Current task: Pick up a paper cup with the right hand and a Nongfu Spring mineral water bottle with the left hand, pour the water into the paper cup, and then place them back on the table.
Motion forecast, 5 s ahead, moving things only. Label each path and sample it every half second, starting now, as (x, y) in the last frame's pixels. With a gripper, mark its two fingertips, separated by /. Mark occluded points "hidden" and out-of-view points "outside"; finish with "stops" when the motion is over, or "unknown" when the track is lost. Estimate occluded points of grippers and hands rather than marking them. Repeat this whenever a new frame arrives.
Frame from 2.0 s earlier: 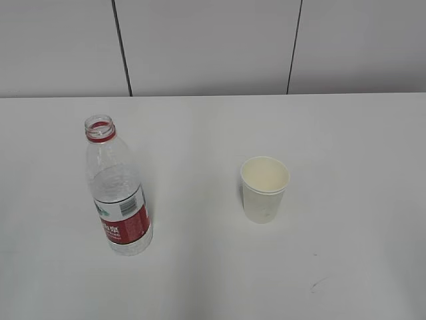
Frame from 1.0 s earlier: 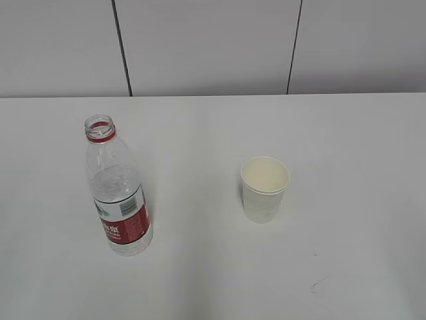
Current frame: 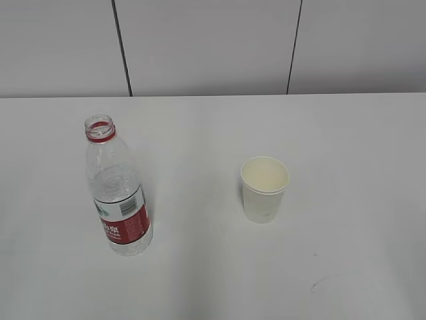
robot's left gripper: outside outside outside outside outside outside outside outside outside outside (3, 167)/(31, 176)
robot's right gripper: outside outside outside outside outside outside outside outside (413, 173)/outside (347, 198)/(380, 176) (323, 223)/(351, 203)

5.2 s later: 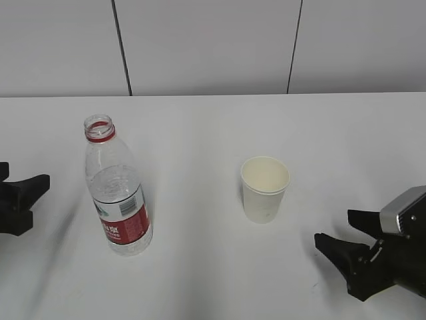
clear water bottle with red label: (118, 190) (118, 190) (118, 190) (118, 190) (118, 190) (118, 190) (118, 190) (118, 190) (118, 190) (123, 191) (128, 192)
robot's left gripper: (11, 168)/(39, 178) (44, 194)/(71, 210) (58, 196)/(84, 216) (58, 196)/(84, 217) (59, 195)/(85, 215) (59, 193)/(85, 213) (60, 209)/(85, 230) (62, 204)/(87, 225) (76, 212)/(99, 233) (92, 216)/(111, 237) (136, 202)/(154, 227)
robot's right gripper: (321, 237)/(348, 218) (293, 227)/(316, 202) (280, 221)/(302, 195) (264, 213)/(284, 189) (253, 210)/(270, 185) (247, 207)/(263, 185) stops

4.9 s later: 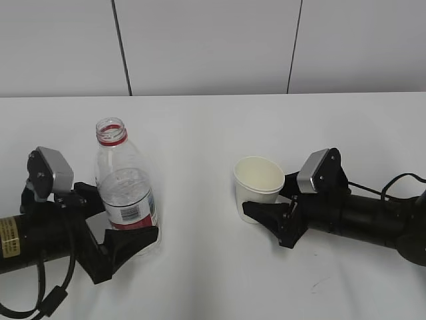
clear water bottle with red label: (127, 192) (130, 192) (128, 191) (127, 188) (122, 170) (132, 138) (142, 107) (148, 97) (150, 94) (147, 94) (145, 97)
white paper cup: (258, 189) (257, 190) (257, 191) (254, 194) (247, 190) (239, 172) (230, 154) (222, 153) (208, 159) stops
robot's left gripper: (129, 204)/(147, 230) (130, 207)/(150, 230) (133, 206)/(149, 223) (136, 209)/(148, 223) (123, 187)/(136, 200) (132, 141)/(146, 153) (141, 116)/(153, 130) (141, 102)/(151, 118) (140, 94)/(146, 112) (136, 91)/(140, 110) (134, 89)/(136, 109)
robot's right gripper: (247, 207)/(261, 187) (247, 208)/(261, 187) (247, 208)/(260, 188) (243, 213)/(256, 191) (238, 212)/(249, 189) (223, 199)/(234, 176) (219, 172)/(231, 153) (213, 166)/(223, 148) (202, 175)/(210, 158) (203, 170)/(213, 153) (201, 173)/(210, 156)

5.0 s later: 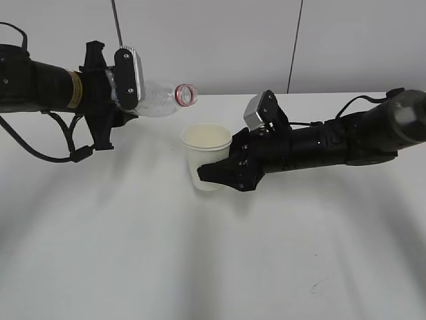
clear water bottle with red label: (145, 97) (153, 104) (148, 107) (149, 107) (153, 110) (153, 112) (154, 114) stops
white paper cup: (207, 156) (201, 161) (201, 162) (201, 164) (201, 168) (202, 170) (202, 172) (202, 174) (203, 177) stops
robot's right gripper: (201, 173)/(210, 156) (195, 178)/(204, 160) (197, 179)/(205, 160) (197, 179)/(205, 161) (198, 184)/(205, 165) (198, 185)/(206, 166) (199, 190)/(206, 170) (200, 193)/(206, 173) stops

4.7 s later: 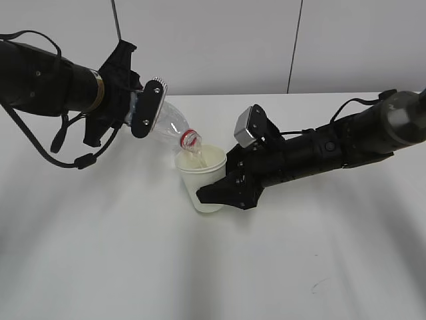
clear water bottle with red label: (153, 115) (153, 115) (153, 115) (154, 114) (154, 114) (159, 111) (161, 97) (150, 86) (137, 76) (136, 97) (150, 119)
white paper cup: (203, 178) (203, 178) (203, 178) (203, 178) (203, 179) (204, 177) (204, 176) (204, 159) (205, 139) (226, 122) (257, 117)
robot's left gripper: (139, 88)/(133, 106) (139, 88)/(133, 105) (140, 88)/(133, 105) (140, 85)/(133, 103) (140, 85)/(133, 103) (141, 86)/(136, 105) (139, 92)/(142, 111) (136, 85)/(148, 99) (137, 96)/(151, 105) (134, 104)/(149, 111) (157, 133)/(170, 141)
robot's right gripper: (200, 196)/(207, 176) (201, 196)/(207, 176) (201, 196)/(207, 176) (201, 196)/(207, 176) (201, 197)/(207, 177) (201, 197)/(207, 177) (201, 193)/(207, 173) (199, 184)/(207, 164) (197, 155)/(209, 139) (210, 130)/(226, 117) (244, 128)/(260, 119)

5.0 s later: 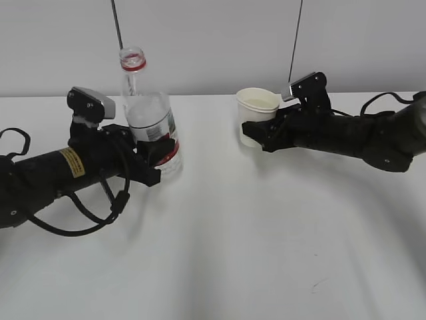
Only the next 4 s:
clear water bottle with red label: (150, 119) (155, 126) (159, 134) stops
white paper cup: (257, 117) (256, 124) (256, 131) (256, 135) (256, 135) (256, 135) (256, 134) (258, 133) (260, 132)
robot's left gripper: (157, 133)/(170, 141) (169, 153)/(181, 160) (168, 156)/(180, 163) (165, 155)/(182, 165) (156, 162)/(179, 177) (142, 166)/(165, 183) (124, 177)/(148, 194) (94, 174)/(121, 187) (64, 144)/(95, 150)
robot's right gripper: (244, 128)/(260, 119) (247, 135)/(262, 124) (245, 147)/(259, 136) (244, 147)/(260, 135) (242, 149)/(262, 135) (246, 157)/(265, 141) (261, 158)/(280, 141) (282, 153)/(302, 139) (317, 133)/(342, 127)

